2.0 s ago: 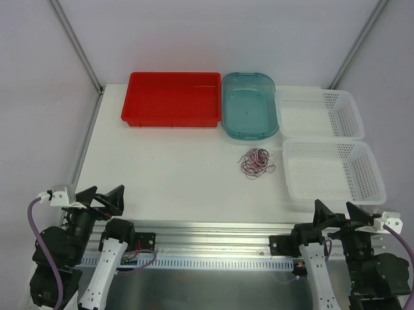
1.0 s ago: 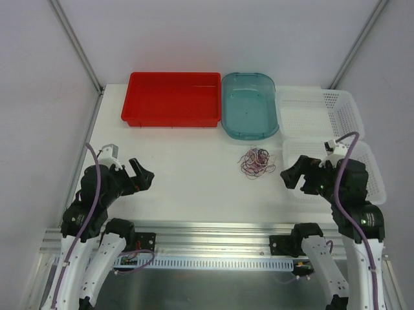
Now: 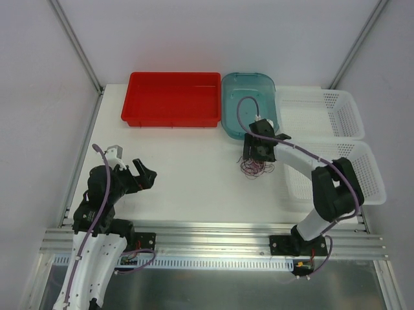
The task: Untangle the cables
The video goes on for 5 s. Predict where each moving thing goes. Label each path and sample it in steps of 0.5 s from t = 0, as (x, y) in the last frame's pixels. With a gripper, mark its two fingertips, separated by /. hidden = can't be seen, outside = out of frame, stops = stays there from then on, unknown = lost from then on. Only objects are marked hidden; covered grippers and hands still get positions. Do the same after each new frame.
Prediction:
dark purple cable: (257, 163) (226, 178) (209, 187) (208, 185) (208, 185) (211, 180) (220, 169) (235, 161) (217, 173) (217, 176) (228, 170)
dark purple cable: (257, 163) (225, 177) (208, 186) (208, 184) (208, 184) (211, 179) (220, 169) (234, 161) (216, 172) (217, 176) (227, 170)
dark brown cable: (257, 162) (226, 176) (209, 185) (208, 184) (208, 183) (211, 178) (220, 168) (234, 159) (216, 172) (216, 174) (226, 168)
thin pinkish-red cable: (256, 165) (225, 179) (207, 188) (206, 186) (206, 185) (206, 179) (205, 168) (203, 161) (191, 168) (189, 170) (189, 166)
thin pinkish-red cable: (257, 165) (227, 179) (210, 188) (210, 186) (210, 186) (212, 181) (222, 171) (239, 162) (220, 174) (221, 177) (231, 172)
robot's left gripper: (134, 176)/(155, 172) (144, 177)/(163, 174) (162, 185)/(179, 183) (178, 189)/(197, 189) (191, 184)/(197, 183) (196, 179)/(196, 179) (165, 160)/(165, 160) (147, 150)/(147, 149) (148, 161)/(148, 161) (141, 159)/(142, 159) (123, 159)/(124, 158)
robot's right gripper: (247, 157)/(263, 158) (227, 172)/(227, 172) (207, 182)/(214, 179) (211, 183)/(227, 179) (209, 182)/(224, 179) (209, 185)/(217, 183) (225, 167)/(226, 167) (246, 162)/(250, 163) (235, 185)/(250, 182) (211, 172)/(228, 167) (234, 165)/(234, 165)

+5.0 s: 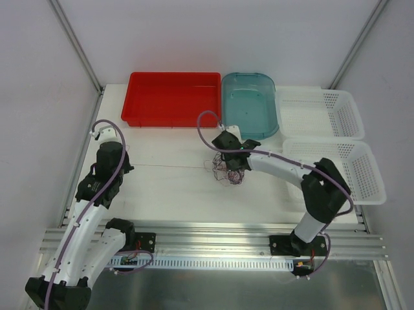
dark purple cable: (229, 170) (255, 146) (244, 169) (232, 187) (232, 187) (232, 188) (234, 189) (230, 176) (208, 167) (180, 169) (181, 176)
dark purple cable: (228, 169) (252, 143) (241, 167) (230, 185) (230, 185) (231, 186) (233, 187) (225, 176) (194, 164) (163, 158) (166, 166)
dark brown cable: (227, 168) (251, 142) (241, 165) (229, 184) (229, 184) (231, 185) (233, 185) (225, 175) (195, 163) (164, 157) (168, 165)
thin pinkish-red cable: (189, 166) (202, 154) (200, 169) (200, 181) (202, 182) (204, 183) (207, 185) (208, 178) (190, 168) (166, 163) (168, 171)
thin pinkish-red cable: (232, 172) (257, 150) (246, 171) (234, 188) (234, 188) (235, 188) (237, 189) (230, 177) (201, 164) (168, 158) (172, 165)
robot's left gripper: (122, 159)/(123, 159) (107, 165)/(107, 165) (123, 166)/(125, 165) (146, 167)/(163, 165) (187, 190)/(202, 190) (200, 192)/(215, 192) (211, 188)/(225, 186) (217, 181)/(222, 178) (188, 159)/(189, 158) (144, 165)/(145, 164) (155, 170)/(156, 169)
robot's right gripper: (236, 164)/(236, 164) (267, 137)/(268, 137) (232, 172)/(236, 171) (229, 173)/(240, 170) (226, 182)/(233, 177) (227, 183)/(227, 182) (225, 175)/(225, 175) (228, 160)/(228, 160) (251, 146)/(251, 146) (282, 122)/(282, 122) (218, 170)/(230, 164)

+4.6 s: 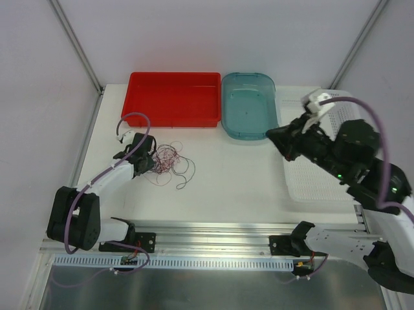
dark purple cable: (177, 168) (182, 179) (187, 187) (189, 188) (196, 188) (205, 189) (210, 190) (216, 180) (232, 156) (239, 153) (251, 158)
dark purple cable: (161, 160) (168, 168) (173, 176) (173, 176) (179, 177) (193, 178) (202, 180) (204, 176) (187, 166) (160, 162) (139, 160)
dark brown cable: (162, 158) (169, 167) (175, 174) (175, 175) (180, 175) (195, 176) (205, 177) (206, 174) (189, 164) (161, 160) (141, 159)
thin pinkish-red cable: (164, 164) (169, 173) (174, 181) (174, 181) (179, 181) (189, 182) (198, 183) (201, 180) (187, 170) (163, 167) (144, 165)
thin pinkish-red cable: (166, 159) (174, 167) (180, 174) (180, 175) (186, 177) (201, 178) (212, 182) (212, 179) (194, 169) (169, 164) (150, 161)
robot's left gripper: (146, 166)/(147, 165) (158, 173)/(159, 173) (162, 178)/(163, 177) (162, 176)/(163, 176) (161, 177)/(164, 176) (165, 177)/(182, 173) (184, 177)/(200, 173) (193, 175)/(208, 172) (169, 168)/(183, 163) (140, 165)/(154, 159) (117, 165)/(129, 157)
robot's right gripper: (266, 131)/(267, 131) (210, 170)/(222, 164) (195, 177)/(206, 173) (197, 184)/(200, 183) (211, 178)/(211, 178) (215, 168)/(215, 168) (211, 164)/(211, 164) (215, 160)/(215, 160) (260, 134)/(260, 134) (280, 131)/(280, 131) (299, 141)/(299, 141)

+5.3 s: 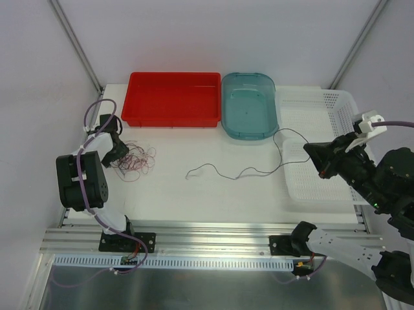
dark purple cable: (260, 161) (254, 187) (248, 173) (282, 136) (315, 105) (310, 94) (304, 110) (301, 121) stops
dark purple cable: (128, 160) (128, 160) (128, 160) (128, 160) (128, 160) (128, 160) (128, 160) (128, 160) (130, 160) (138, 165) (178, 177)
dark brown cable: (130, 159) (130, 159) (130, 159) (130, 159) (130, 159) (130, 159) (130, 159) (130, 159) (131, 159) (141, 162) (181, 175)
thin pinkish-red cable: (134, 163) (134, 163) (134, 163) (134, 163) (134, 163) (134, 163) (134, 163) (134, 163) (135, 164) (142, 167) (184, 180)
thin pinkish-red cable: (140, 160) (141, 160) (141, 160) (141, 160) (141, 160) (141, 160) (141, 160) (141, 160) (142, 161) (150, 164) (194, 177)
robot's left gripper: (110, 165)/(121, 157) (113, 157)/(129, 145) (128, 162)/(150, 157) (126, 164)/(150, 161) (127, 165)/(150, 161) (127, 166)/(150, 162) (128, 166)/(151, 163) (128, 167)/(151, 163) (131, 163)/(152, 155) (147, 162)/(166, 156) (209, 175)/(228, 179)
robot's right gripper: (306, 143)/(306, 143) (253, 169)/(253, 169) (251, 148)/(251, 148) (312, 96)/(312, 96) (344, 55)/(344, 55) (355, 42)/(355, 42) (324, 82)/(327, 83) (318, 91)/(340, 102) (263, 147)/(284, 149) (260, 171)/(281, 170) (259, 173)/(280, 172)

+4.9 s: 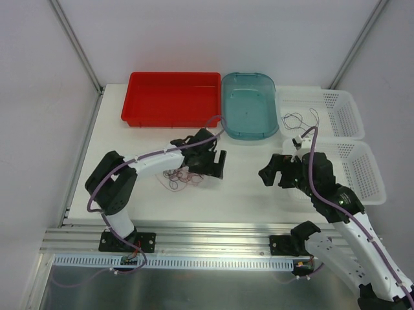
dark purple cable: (175, 177) (190, 180) (190, 180) (190, 180) (190, 180) (192, 176) (193, 156) (170, 141) (144, 139) (135, 155) (153, 169)
dark brown cable: (178, 174) (193, 176) (193, 176) (193, 176) (193, 176) (196, 176) (205, 173) (216, 171) (220, 178) (220, 184) (220, 185)
thin pinkish-red cable: (180, 179) (200, 182) (200, 182) (200, 182) (200, 182) (200, 183) (204, 179) (215, 179) (218, 182) stops
thin pinkish-red cable: (190, 176) (211, 180) (211, 180) (211, 180) (211, 180) (211, 182) (218, 184) (236, 185) (246, 189) stops
robot's left gripper: (203, 173)/(222, 176) (192, 163)/(213, 164) (191, 162)/(202, 162) (194, 165)/(200, 165) (195, 168)/(195, 168) (194, 160)/(195, 160) (173, 123)/(174, 123) (111, 92)/(112, 92) (68, 94)/(69, 94) (125, 150)/(126, 150) (152, 153)/(153, 153)
robot's right gripper: (260, 172)/(281, 171) (249, 175)/(270, 172) (233, 177)/(252, 173) (232, 176)/(251, 173) (223, 174)/(241, 172) (205, 173)/(218, 171) (221, 179)/(221, 179) (248, 181)/(248, 181) (263, 183)/(263, 183) (252, 178)/(259, 179) (215, 176)/(231, 168)

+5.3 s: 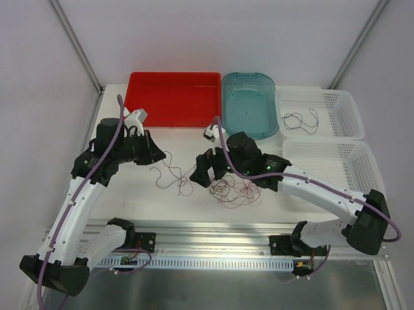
dark purple cable: (168, 172) (164, 174) (168, 173) (191, 147) (253, 83) (299, 82) (306, 95) (304, 109) (302, 123) stops
robot's left gripper: (165, 154)/(165, 154) (170, 153)/(171, 153) (169, 153)/(170, 153) (153, 148)/(173, 150) (151, 150)/(172, 153) (147, 159)/(170, 161) (146, 158)/(169, 161) (148, 159)/(170, 163) (163, 168)/(183, 169) (191, 183)/(210, 185) (187, 191)/(207, 189)
robot's right gripper: (191, 178)/(205, 164) (174, 184)/(186, 170) (177, 175)/(177, 175) (192, 133)/(192, 133) (264, 75)/(264, 75) (310, 61)/(310, 61) (318, 101)/(318, 101) (317, 106)/(332, 118) (265, 148)/(282, 152) (243, 185)/(255, 183) (222, 180)/(229, 176)

